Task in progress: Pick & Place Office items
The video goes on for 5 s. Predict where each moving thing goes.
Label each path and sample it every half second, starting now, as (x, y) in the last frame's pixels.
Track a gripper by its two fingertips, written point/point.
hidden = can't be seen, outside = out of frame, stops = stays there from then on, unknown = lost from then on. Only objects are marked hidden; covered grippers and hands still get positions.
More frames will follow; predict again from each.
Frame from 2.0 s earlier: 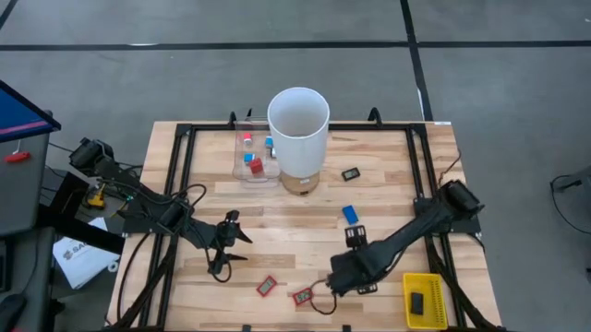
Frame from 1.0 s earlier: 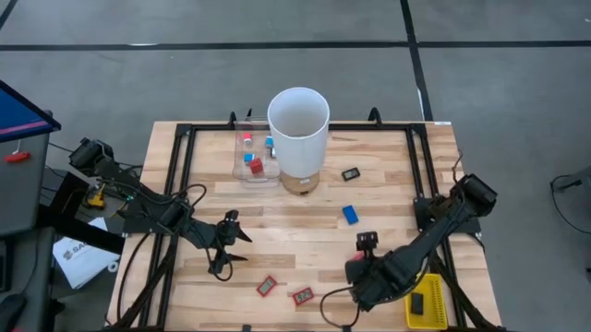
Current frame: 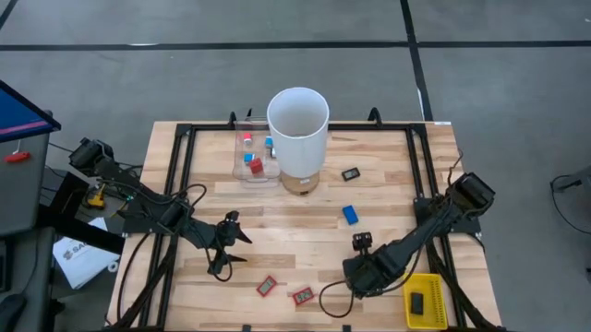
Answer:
red block-shaped stamp: hidden hidden hidden (306, 267) (292, 260) (286, 260) (284, 261) (282, 262) (268, 257) (251, 220) (244, 169)
robot's left gripper: (252, 243)/(247, 261) (251, 245)/(246, 262) (254, 242)/(249, 259) (266, 258)/(260, 275) (274, 259)/(270, 274) (281, 260)/(276, 274) (288, 259)/(282, 274) (287, 261)/(284, 268) (273, 263)/(270, 270) (247, 214)/(248, 221) (249, 165)/(252, 171)
robot's right gripper: (360, 274)/(356, 250) (359, 268)/(356, 247) (344, 272)/(343, 260) (312, 274)/(310, 262) (290, 267)/(287, 254) (285, 268)/(281, 256) (284, 268)/(279, 255) (282, 268)/(278, 254) (277, 257)/(274, 242) (298, 280)/(295, 265) (316, 287)/(317, 273)

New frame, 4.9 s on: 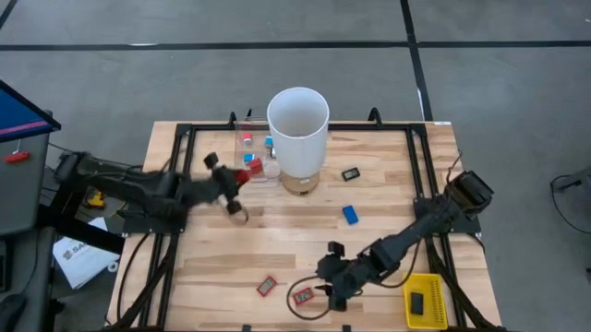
red block-shaped stamp: (240, 176) (255, 148) stops
robot's left gripper: (245, 170)/(248, 177) (256, 143)/(260, 148) (255, 141)/(259, 146) (255, 138)/(261, 145) (249, 170)/(251, 180) (241, 213)/(239, 226) (240, 234)/(237, 248) (242, 238)/(239, 251) stops
robot's right gripper: (315, 286)/(316, 272) (317, 287)/(317, 274) (317, 287)/(317, 275) (318, 290)/(318, 277) (324, 298)/(322, 284) (320, 297)/(316, 278) (315, 305)/(310, 285) (312, 300)/(306, 281) (310, 306)/(303, 288) (318, 287)/(316, 279) (364, 285)/(364, 275)

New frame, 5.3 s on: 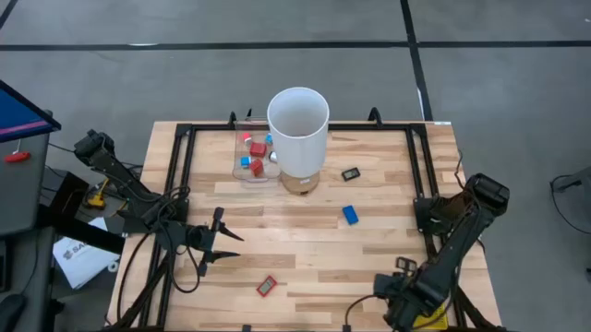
robot's right gripper: (392, 299)/(394, 289) (431, 305)/(434, 295) (429, 307)/(431, 295) (411, 296)/(418, 281) (360, 236)/(373, 227) (351, 197)/(358, 183) (364, 187)/(368, 174) (366, 160)/(376, 153) (362, 153)/(371, 160) (348, 163)/(358, 164) (341, 175)/(350, 174)

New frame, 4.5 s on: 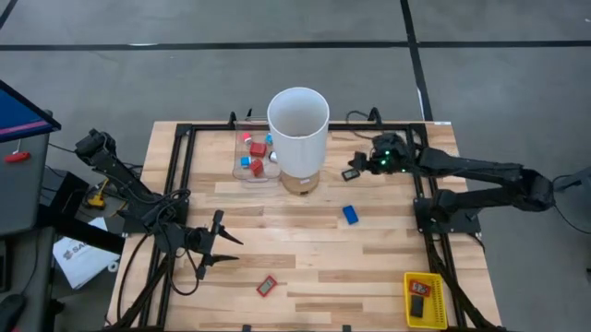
flat black case with label: (350, 173) (350, 173) (350, 173) (350, 173) (350, 173) (350, 173) (350, 173) (350, 173) (350, 174) (349, 175) (352, 185)
robot's right gripper: (348, 163)/(358, 164) (341, 175)/(350, 174) (351, 162)/(359, 155) (360, 162)/(367, 150) (359, 165)/(364, 153) (358, 185)/(359, 172) (352, 177)/(353, 164) (351, 176)/(352, 162) (350, 179)/(351, 166) (349, 181)/(350, 169) (358, 188)/(358, 182)

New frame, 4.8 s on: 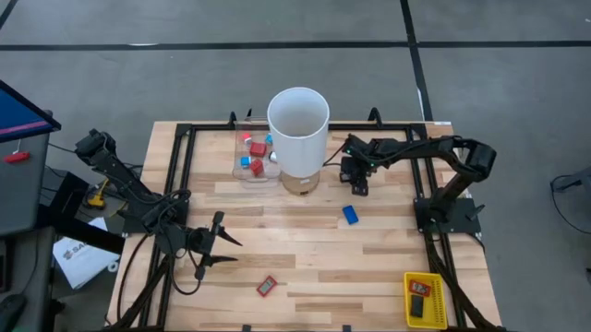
flat black case with label: (348, 176) (357, 199) (366, 221) (390, 253) (418, 287) (421, 289) stops
robot's right gripper: (352, 185)/(352, 174) (367, 195)/(368, 188) (370, 221)/(370, 212) (394, 272)/(395, 263) (425, 296)/(428, 288) (434, 299)/(438, 291) (434, 300)/(440, 287) (392, 270)/(396, 256) (356, 213)/(371, 205) (340, 218)/(354, 209) (342, 220)/(356, 212)

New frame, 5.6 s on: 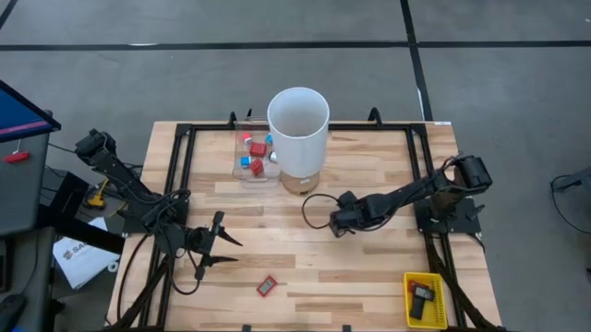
flat blue case: hidden (330, 239) (366, 281) hidden hidden hidden (379, 274) (377, 277) hidden hidden hidden
robot's right gripper: (345, 217)/(352, 213) (323, 242)/(329, 235) (371, 293)/(379, 287) (404, 293)/(415, 288) (423, 291)/(430, 287) (372, 268)/(382, 257) (370, 273)/(384, 261) (371, 274)/(385, 262) (373, 269)/(379, 264) (373, 260)/(379, 254) (413, 284)/(420, 279)

